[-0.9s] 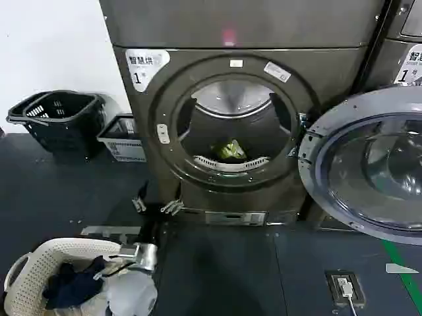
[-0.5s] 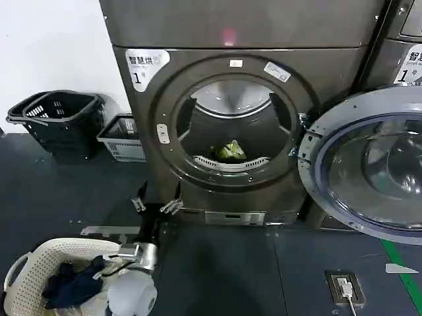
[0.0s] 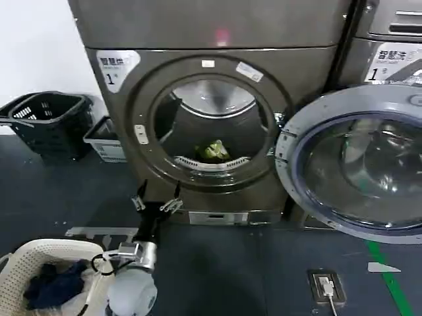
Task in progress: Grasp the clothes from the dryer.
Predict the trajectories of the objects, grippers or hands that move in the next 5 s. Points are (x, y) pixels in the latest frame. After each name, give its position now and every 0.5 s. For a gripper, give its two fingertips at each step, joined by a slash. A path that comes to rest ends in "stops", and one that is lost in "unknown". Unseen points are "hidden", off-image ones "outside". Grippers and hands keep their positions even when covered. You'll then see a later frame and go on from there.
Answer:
yellow-green cloth: (214, 152) (204, 152) (199, 153) (194, 154) (189, 155) (190, 164) (191, 174) stops
robot's left gripper: (149, 188)/(174, 189) (147, 188)/(173, 188) (146, 186)/(172, 186) (144, 182)/(170, 182) (143, 180)/(168, 180) (142, 178)/(168, 178) (144, 176)/(170, 176) (152, 172)/(176, 171) (162, 151)/(184, 150) (190, 134)/(208, 141) (208, 162)/(215, 177)

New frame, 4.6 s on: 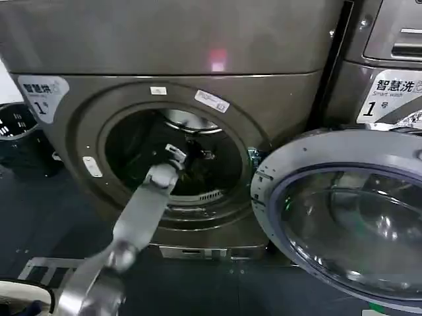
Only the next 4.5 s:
yellow-green cloth: (191, 176) (191, 176) (191, 176) (191, 176) (191, 176) (192, 167) (194, 152) (196, 137) (192, 137) (188, 140)
robot's left gripper: (198, 136)/(214, 146) (207, 168)/(212, 184) (199, 180)/(201, 196) (198, 194)/(198, 195) (199, 194)/(199, 194) (206, 186)/(206, 186) (218, 155)/(218, 155) (198, 120)/(198, 120) (183, 123)/(183, 123) (179, 127)/(179, 127)

